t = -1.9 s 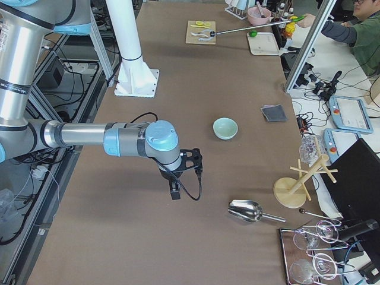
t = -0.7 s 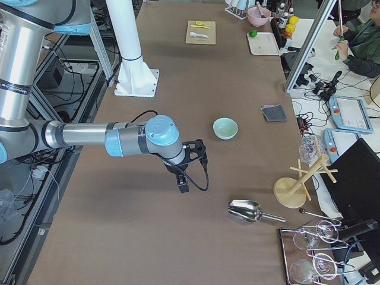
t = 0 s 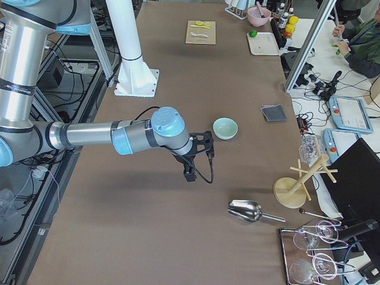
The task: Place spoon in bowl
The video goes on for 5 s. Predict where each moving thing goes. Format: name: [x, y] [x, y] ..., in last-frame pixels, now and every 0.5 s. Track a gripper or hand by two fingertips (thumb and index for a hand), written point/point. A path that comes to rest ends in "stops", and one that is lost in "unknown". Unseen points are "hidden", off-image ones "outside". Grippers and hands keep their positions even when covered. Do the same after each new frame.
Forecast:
pale green bowl: [226, 128] [226, 128] [226, 128] [226, 127] [226, 121] [226, 115] [221, 104] [210, 87] [205, 79] stops
hand on the left: [338, 28]/[333, 33] [341, 28]/[335, 34] [344, 28]/[337, 35] stops
hand on the right: [341, 41]/[334, 45] [353, 33]/[350, 33] [364, 24]/[365, 22] [373, 18]/[376, 13] [372, 19]/[376, 14] [372, 19]/[375, 15] [372, 21]/[376, 17] [374, 23]/[378, 19] [374, 22]/[378, 18] [373, 20]/[377, 15] [372, 17]/[376, 13]
robot's right gripper: [194, 154]/[196, 175] [209, 139]/[209, 156] [223, 125]/[222, 139] [225, 130]/[223, 141] [224, 132]/[222, 139] [223, 130]/[223, 131] [221, 109]/[221, 109] [206, 90]/[205, 90] [199, 85]/[199, 86] [202, 83]/[200, 84] [208, 75]/[203, 82]

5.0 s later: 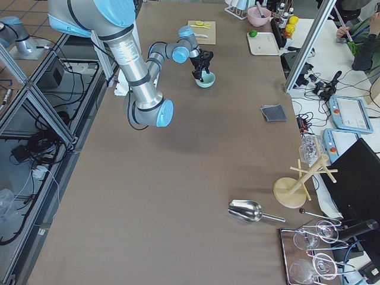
white spoon: [198, 35] [198, 35] [198, 35] [198, 35] [198, 35] [198, 35] [199, 35] [200, 37] [200, 51] [201, 66] [203, 73]
robot's left gripper: outside [209, 4]/[206, 5] [206, 17]/[204, 20] [203, 28]/[201, 33] [202, 33]/[201, 36] [203, 35]/[201, 38] [203, 37]/[202, 38] [204, 38]/[204, 38] [209, 45]/[209, 46] [208, 64]/[208, 64] [208, 74]/[208, 74]
robot's right gripper: [207, 76]/[202, 83] [218, 73]/[213, 83] [223, 91]/[222, 104] [215, 129]/[218, 146] [209, 146]/[212, 165] [209, 148]/[212, 167] [208, 148]/[211, 167] [206, 150]/[209, 169] [200, 155]/[201, 175] [197, 158]/[198, 177] [197, 158]/[197, 178]

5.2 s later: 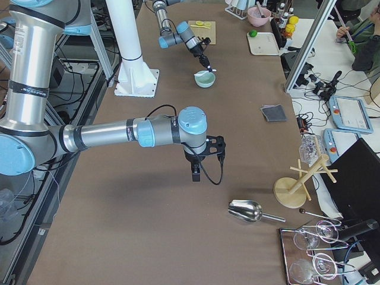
green-handled reacher tool: [344, 26] [345, 26] [345, 26] [345, 26] [345, 26] [345, 26] [345, 26] [345, 26] [345, 22] [346, 17] [346, 19]
hand on the left: [346, 28]/[338, 36] [346, 28]/[338, 36] [346, 28]/[337, 36] [346, 28]/[337, 36] [346, 28]/[337, 36] [346, 28]/[337, 36] [346, 28]/[337, 36] [346, 28]/[337, 36] [346, 24]/[338, 30] [347, 18]/[338, 23] [346, 16]/[337, 22]
hand on the right: [376, 23]/[379, 18] [376, 23]/[379, 18] [376, 23]/[379, 18] [376, 23]/[379, 18] [373, 20]/[377, 16] [372, 20]/[376, 15] [374, 22]/[378, 17] [376, 24]/[379, 20] [366, 23]/[365, 22] [353, 22]/[348, 24] [348, 29]/[341, 31]
robot's left gripper: [210, 73]/[211, 73] [212, 73]/[213, 72] [209, 69]/[212, 70] [207, 49]/[208, 53] [209, 22]/[207, 26] [208, 7]/[204, 12] outside/[205, 1] outside outside stops
robot's right gripper: [196, 159]/[197, 178] [196, 159]/[196, 179] [195, 160]/[195, 180] [190, 166]/[189, 186] [184, 176]/[181, 196] [184, 177]/[180, 197] stops

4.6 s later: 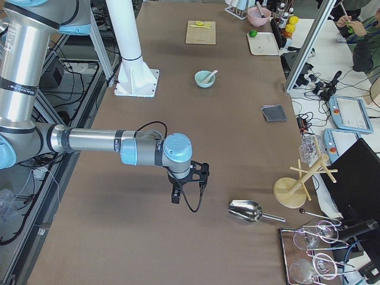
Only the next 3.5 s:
green-handled reacher tool: [346, 16] [346, 19] [344, 22] [336, 28] [331, 31] [331, 32] [324, 32] [312, 33]
hand on the left: [347, 17]/[338, 23] [346, 16]/[337, 22] [344, 15]/[335, 21] [337, 22]/[330, 27] [332, 26]/[327, 31] [331, 27]/[327, 31] [331, 29]/[327, 32] [331, 33]/[327, 33]
hand on the right: [352, 22]/[346, 24] [348, 29]/[341, 32] [343, 36]/[335, 39] [338, 40]/[332, 43] [335, 42]/[330, 45] [334, 42]/[329, 46] [332, 43]/[327, 48] [328, 46]/[324, 50]

